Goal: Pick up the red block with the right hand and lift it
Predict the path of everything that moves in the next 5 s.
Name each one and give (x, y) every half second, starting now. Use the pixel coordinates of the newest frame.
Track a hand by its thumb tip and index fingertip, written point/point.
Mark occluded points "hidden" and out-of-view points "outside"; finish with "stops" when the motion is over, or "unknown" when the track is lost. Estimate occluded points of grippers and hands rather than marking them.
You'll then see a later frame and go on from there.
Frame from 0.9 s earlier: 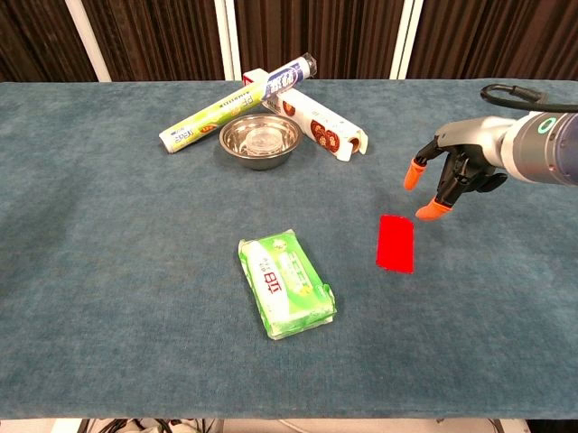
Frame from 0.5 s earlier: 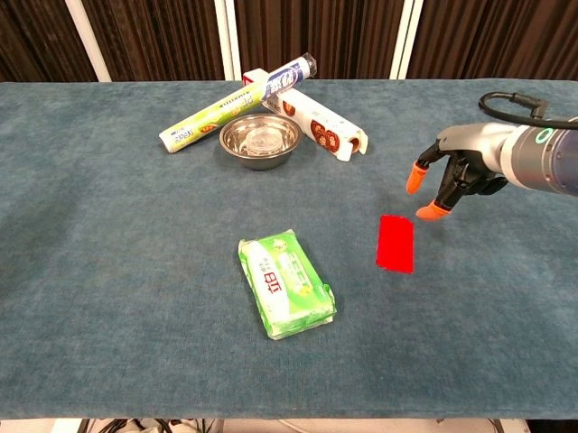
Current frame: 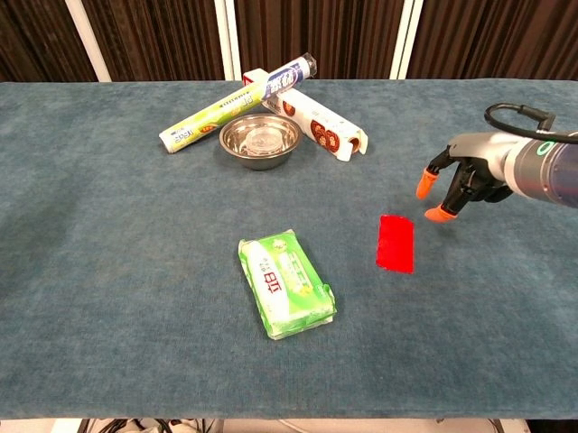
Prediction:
flat red rectangular piece: (396, 244) (396, 244) (396, 244) (396, 244) (396, 244) (396, 244) (396, 244) (396, 243) (396, 243) (392, 233) (398, 102)
robot hand with orange fingertips: (428, 215)/(421, 197) (412, 221)/(407, 209) (407, 226)/(404, 215) (403, 229)/(401, 221) (399, 223)/(398, 218) (401, 222)/(400, 216) (404, 224)/(404, 218) (401, 226)/(403, 221) (398, 219)/(402, 214) (389, 204)/(392, 198) (420, 69)/(424, 60)

